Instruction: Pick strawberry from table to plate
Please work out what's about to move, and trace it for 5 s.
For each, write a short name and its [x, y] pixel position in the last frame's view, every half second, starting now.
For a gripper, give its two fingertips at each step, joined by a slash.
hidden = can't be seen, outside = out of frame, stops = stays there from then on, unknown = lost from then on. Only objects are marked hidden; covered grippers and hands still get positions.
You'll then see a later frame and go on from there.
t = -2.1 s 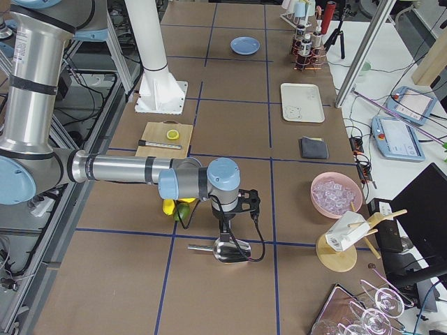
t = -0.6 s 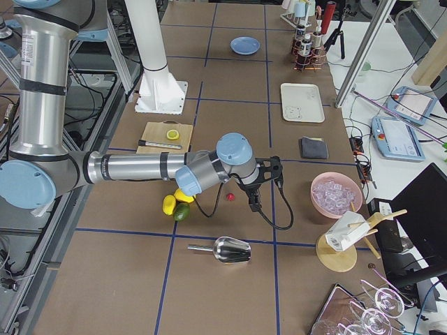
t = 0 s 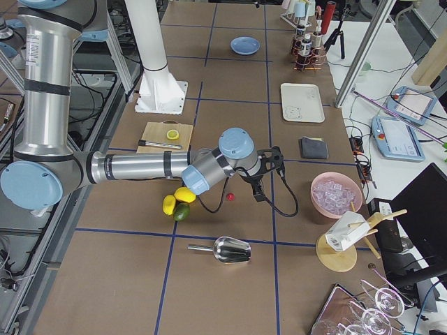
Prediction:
blue plate: [245, 45] [245, 45] [245, 45] [245, 46] [245, 46] [247, 58] [249, 74] [242, 90] [238, 95] [237, 97] [235, 98]
robot's left gripper: [264, 2]/[257, 7] [256, 24]/[252, 28] [251, 36]/[248, 39] [248, 39]/[246, 42] [248, 41]/[248, 41] [254, 41]/[253, 41] [255, 63]/[255, 63] [246, 83]/[246, 83] [240, 88]/[240, 88] [240, 88]/[240, 88] [245, 82]/[243, 85]

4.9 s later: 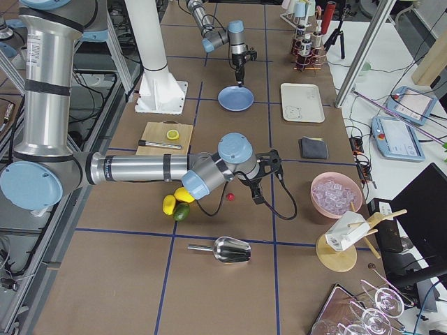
small red strawberry: [230, 197] [230, 197] [230, 197] [230, 197] [230, 197] [230, 197] [233, 192] [236, 188] [239, 159] [243, 105] [239, 96]
robot's left gripper: [242, 86]/[241, 88] [259, 56]/[255, 62] [271, 15]/[266, 22] outside/[260, 3] outside/[255, 4] stops
robot's right gripper: [256, 176]/[261, 198] [258, 165]/[266, 186] [259, 154]/[268, 173] [248, 148]/[254, 166] [232, 179]/[238, 197] [229, 190]/[236, 206] [229, 189]/[235, 203] [230, 194]/[232, 199] [249, 157]/[250, 162] [248, 102]/[249, 107] [238, 93]/[238, 97]

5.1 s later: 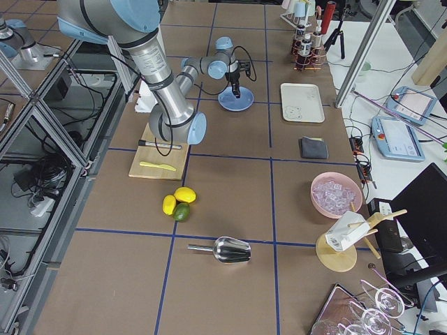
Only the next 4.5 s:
robot's right gripper: [238, 95]/[238, 99] [236, 98]/[236, 102] [236, 96]/[235, 102] [244, 86]/[245, 97] [264, 108]/[269, 121] [257, 181]/[267, 199] [236, 220]/[241, 244] stops

